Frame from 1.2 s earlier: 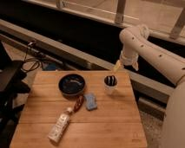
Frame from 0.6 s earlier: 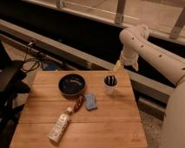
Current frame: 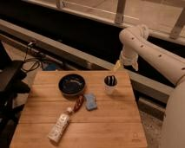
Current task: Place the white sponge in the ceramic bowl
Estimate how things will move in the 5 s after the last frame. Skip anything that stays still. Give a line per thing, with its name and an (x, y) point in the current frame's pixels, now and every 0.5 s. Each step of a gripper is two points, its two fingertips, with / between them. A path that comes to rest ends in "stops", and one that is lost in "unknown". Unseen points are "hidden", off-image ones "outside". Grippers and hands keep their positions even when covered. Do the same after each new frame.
robot's right gripper: (116, 73)/(135, 70) (116, 73)/(135, 70) (116, 73)/(135, 70) (116, 73)/(135, 70) (115, 73)/(134, 70) (114, 74)/(133, 70) (113, 73)/(132, 69) (100, 73)/(119, 67) (86, 77)/(105, 70) (87, 83)/(106, 78) (86, 87)/(105, 82)

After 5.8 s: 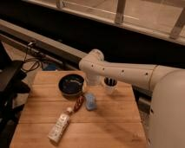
robot's right gripper: (85, 90)/(104, 86) (85, 93)/(104, 89) (85, 94)/(103, 90) (85, 96)/(103, 92) (86, 97)/(103, 94) (86, 99)/(104, 96) (86, 100)/(103, 97) (85, 101)/(103, 98) (87, 101)/(100, 99) (90, 100)/(97, 99) (93, 100)/(95, 99)

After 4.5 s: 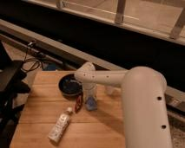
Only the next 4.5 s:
blue-grey sponge: (91, 103) (92, 101) (92, 99) (92, 96) (88, 89) (81, 83) (77, 81) (76, 80) (74, 82) (72, 84)
robot's right gripper: (90, 100)/(97, 99) (93, 100)/(95, 99) (93, 97)/(95, 96) (92, 93)/(94, 93) (88, 85)/(89, 85) (82, 81)/(83, 80) (76, 78)/(77, 77) (71, 79)/(81, 76) (70, 79)/(83, 74) (70, 78)/(83, 74)

